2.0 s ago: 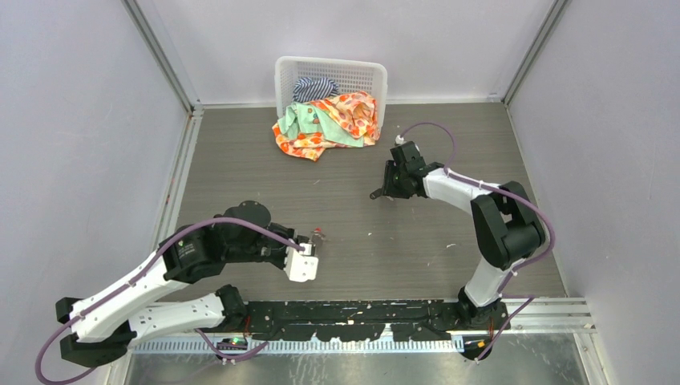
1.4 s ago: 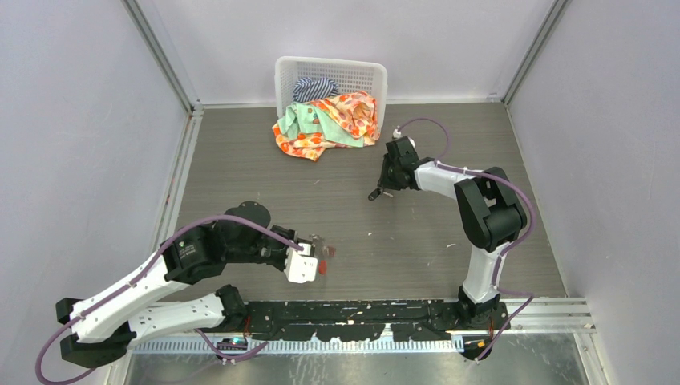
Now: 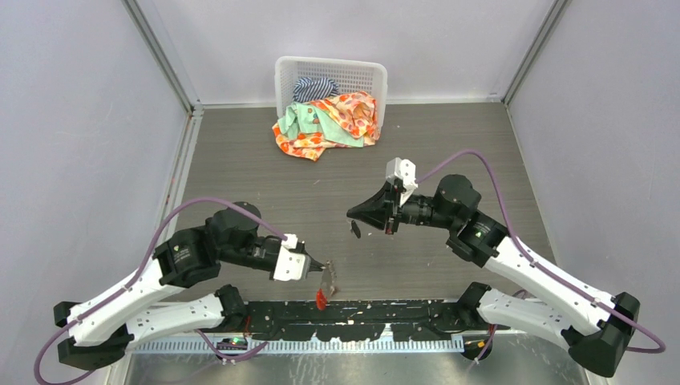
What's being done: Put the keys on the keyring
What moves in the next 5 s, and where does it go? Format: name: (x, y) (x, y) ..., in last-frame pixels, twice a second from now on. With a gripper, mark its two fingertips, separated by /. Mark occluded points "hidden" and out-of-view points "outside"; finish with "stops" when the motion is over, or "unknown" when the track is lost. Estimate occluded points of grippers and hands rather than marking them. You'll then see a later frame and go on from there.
keyring with red tag: (326, 284) (330, 287) (334, 290) (334, 289) (327, 291) (319, 298) (317, 300) (318, 300) (319, 300) stops
black-headed key: (355, 227) (349, 246) (343, 266) (340, 274) (343, 263) (352, 246) (362, 237) stops
robot's left gripper: (325, 267)/(324, 269) (334, 272)/(333, 273) (334, 274)/(334, 275) (332, 278)/(331, 279) (329, 280)/(328, 281) (314, 289)/(314, 290) stops
robot's right gripper: (348, 212)/(348, 212) (338, 247)/(338, 247) (334, 259)/(334, 259) (331, 263)/(331, 263) (331, 256)/(331, 256) (361, 229)/(361, 229) (357, 227)/(357, 227) (348, 227)/(354, 221) (345, 191)/(371, 187) (344, 220)/(364, 225) (342, 230)/(357, 235)

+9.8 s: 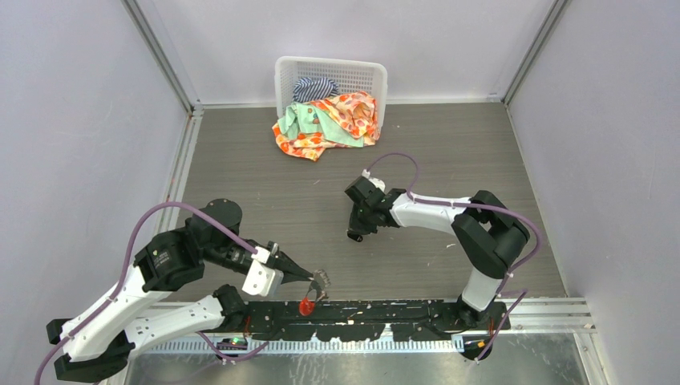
keyring with red tag: (316, 290) (316, 291) (316, 291) (315, 291) (315, 291) (315, 290) (315, 290) (315, 290) (317, 293) (328, 294) (329, 293)
black-headed key: (355, 235) (355, 235) (355, 235) (349, 235) (346, 235) (342, 235) (340, 236) (336, 237) (347, 232) (351, 240) (349, 254)
robot's left gripper: (314, 277)/(313, 278) (314, 278)/(313, 279) (314, 278)/(313, 279) (314, 278)/(313, 279) (314, 278)/(313, 279) (312, 277)/(312, 278) (312, 277)/(312, 278) (312, 277)/(312, 278) (315, 281)/(314, 282) (325, 283)/(325, 284) (329, 283)/(328, 284)
robot's right gripper: (352, 232)/(352, 232) (351, 219)/(351, 219) (341, 232)/(360, 231) (342, 230)/(355, 229) (344, 229)/(354, 228) (345, 229)/(352, 229) (347, 229)/(348, 229) (341, 230)/(341, 230) (346, 222)/(346, 222) (352, 235)/(352, 235) (343, 247)/(343, 247)

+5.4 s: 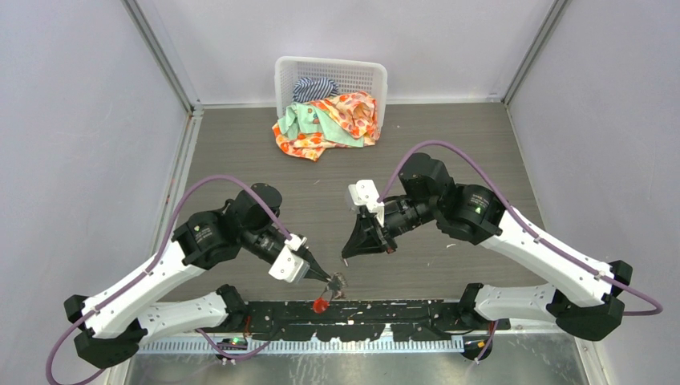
black-headed key: (345, 261) (340, 273) (339, 273) (337, 274) (338, 275) (339, 275) (339, 276) (339, 281) stops
robot's left gripper: (330, 280)/(329, 281) (331, 279)/(330, 280) (330, 278)/(330, 279) (330, 279)/(330, 280) (331, 278)/(330, 279) (331, 277)/(331, 278) (332, 277)/(331, 278) (331, 278)/(330, 279) (331, 277)/(331, 278) (332, 272)/(332, 273) (338, 264)/(337, 265)
robot's right gripper: (342, 254)/(342, 254) (336, 267)/(336, 267) (333, 267)/(333, 267) (329, 267)/(329, 267) (330, 270)/(330, 270) (330, 271)/(330, 271) (329, 271)/(329, 271) (332, 275)/(332, 275) (337, 278)/(337, 278) (340, 278)/(340, 278) (343, 269)/(343, 269)

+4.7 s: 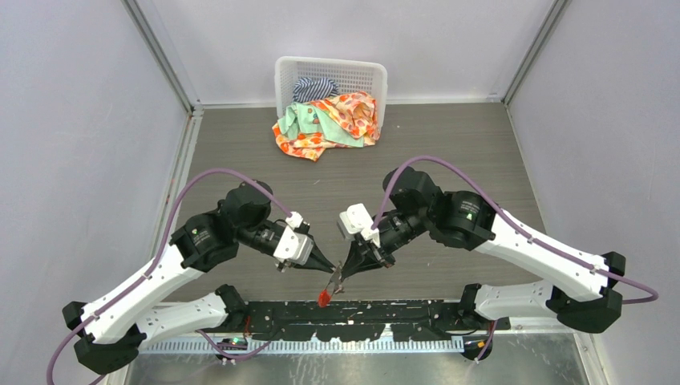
keyring with red tag: (333, 284) (339, 275) (346, 254) (348, 239) (345, 249) (342, 254) (343, 253) (342, 255) (341, 255) (342, 253) (345, 248)
black-headed key: (340, 285) (346, 275) (350, 249) (351, 231) (348, 240) (346, 245) (347, 245) (345, 247) (346, 248) (348, 244) (354, 237)
robot's left gripper: (334, 268)/(334, 269) (341, 254)/(341, 255) (348, 222)/(348, 224) (345, 223)/(345, 224) (342, 231)/(342, 232) (340, 232)/(340, 233) (336, 229)/(334, 246) (338, 229)/(336, 243) (338, 234)/(338, 236) (338, 234)/(338, 235) (350, 225)/(350, 226)
robot's right gripper: (342, 274)/(342, 274) (344, 260)/(344, 260) (346, 260)/(343, 247) (358, 246)/(357, 228) (343, 234)/(344, 220) (343, 229)/(343, 229) (342, 236)/(342, 236) (341, 235)/(341, 235) (340, 236)/(340, 236) (347, 239)/(349, 225) (366, 234)/(368, 213)

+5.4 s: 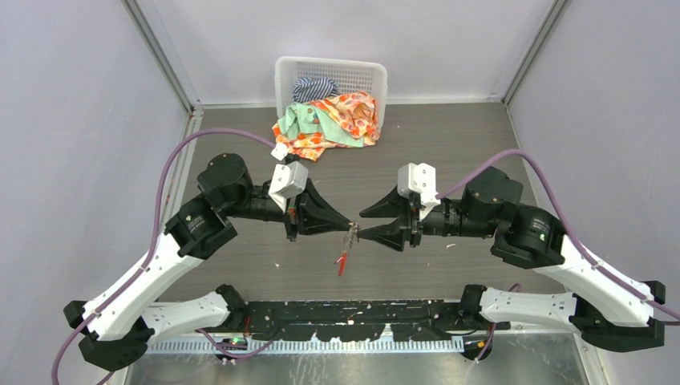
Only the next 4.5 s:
robot's left gripper: (350, 224)/(350, 225) (347, 224)/(347, 225) (346, 224)/(346, 225) (346, 223)/(346, 224) (345, 222)/(345, 223) (344, 220)/(344, 222) (342, 220)/(342, 221) (337, 212)/(335, 236) (337, 219)/(334, 235) (340, 225)/(338, 234)
robot's right gripper: (357, 232)/(359, 214) (352, 230)/(353, 224) (355, 230)/(355, 227) (348, 233)/(349, 224) (358, 233)/(360, 213) (348, 223)/(349, 213) (343, 223)/(343, 223) (344, 221)/(344, 221) (344, 230)/(344, 230) (343, 231)/(343, 231)

